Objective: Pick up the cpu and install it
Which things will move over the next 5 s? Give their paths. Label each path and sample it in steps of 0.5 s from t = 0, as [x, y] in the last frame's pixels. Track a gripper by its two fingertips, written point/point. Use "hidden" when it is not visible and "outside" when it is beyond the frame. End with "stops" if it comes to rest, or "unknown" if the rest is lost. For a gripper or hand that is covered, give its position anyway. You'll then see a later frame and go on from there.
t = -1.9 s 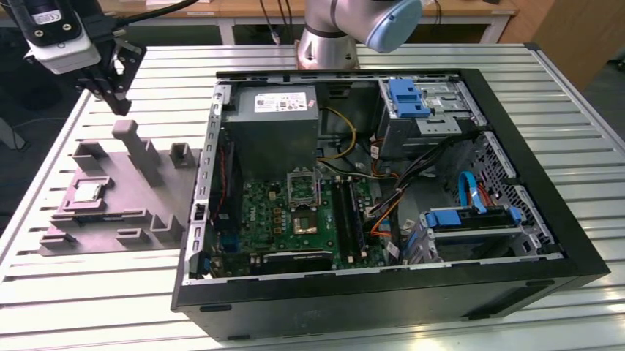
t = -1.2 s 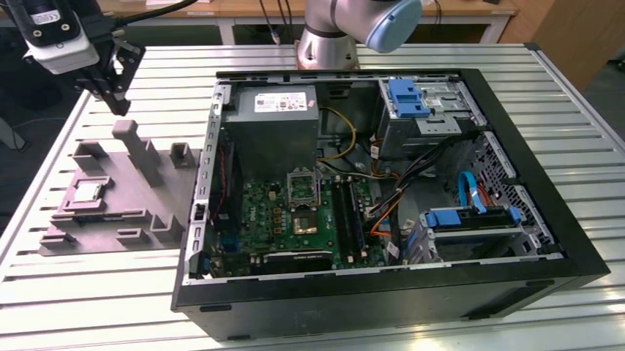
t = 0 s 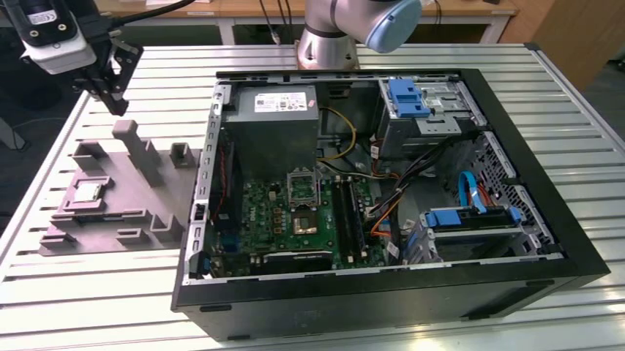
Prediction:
gripper: [124, 116]/[123, 116] [123, 116]/[122, 117] [122, 117]/[121, 117] [119, 117]/[119, 117] [119, 117]/[118, 117] [117, 117]/[117, 117] [116, 117]/[116, 117] [116, 117]/[115, 117] [114, 117]/[114, 117] stops

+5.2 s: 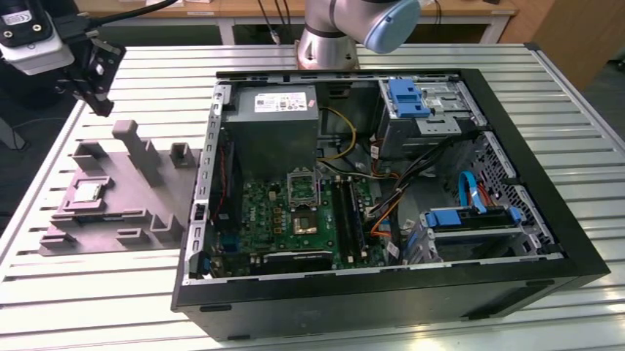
gripper: [109, 117]/[108, 117] [106, 118]/[106, 118] [104, 118]/[103, 118] [102, 118]/[102, 118] [101, 118]/[101, 118] [100, 118]/[100, 118] [99, 118]/[99, 118] stops

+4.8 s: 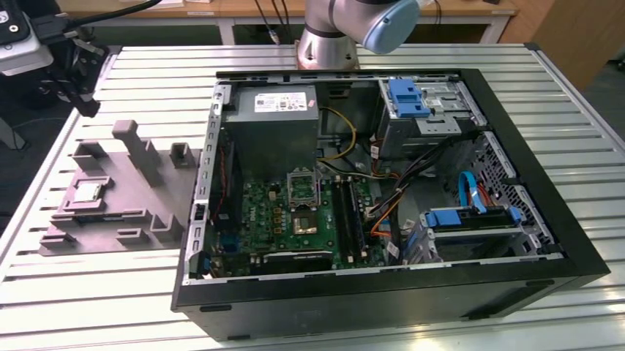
gripper: [95, 118]/[95, 118] [93, 119]/[92, 119] [90, 119]/[90, 119] [88, 119]/[88, 119] [86, 119]/[85, 119] [83, 119]/[83, 119] [81, 120]/[81, 120] [79, 120]/[79, 120] [77, 120]/[77, 120] stops

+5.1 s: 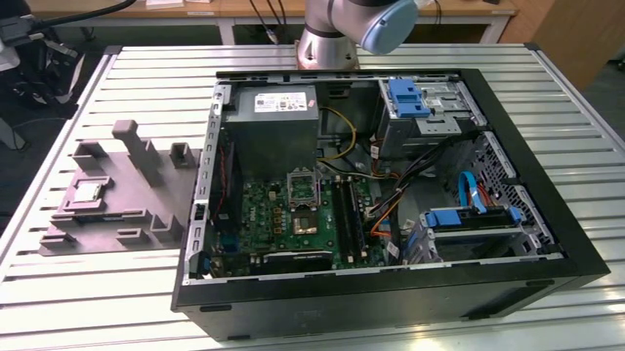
gripper: [73, 120]/[73, 120] [72, 120]/[71, 120] [70, 121]/[69, 121] [68, 121]/[68, 121] [67, 121]/[67, 121] [66, 121]/[66, 121] [66, 121]/[66, 121] [65, 121]/[65, 121] [64, 121]/[64, 121] [62, 121]/[61, 121] [58, 122]/[58, 122]

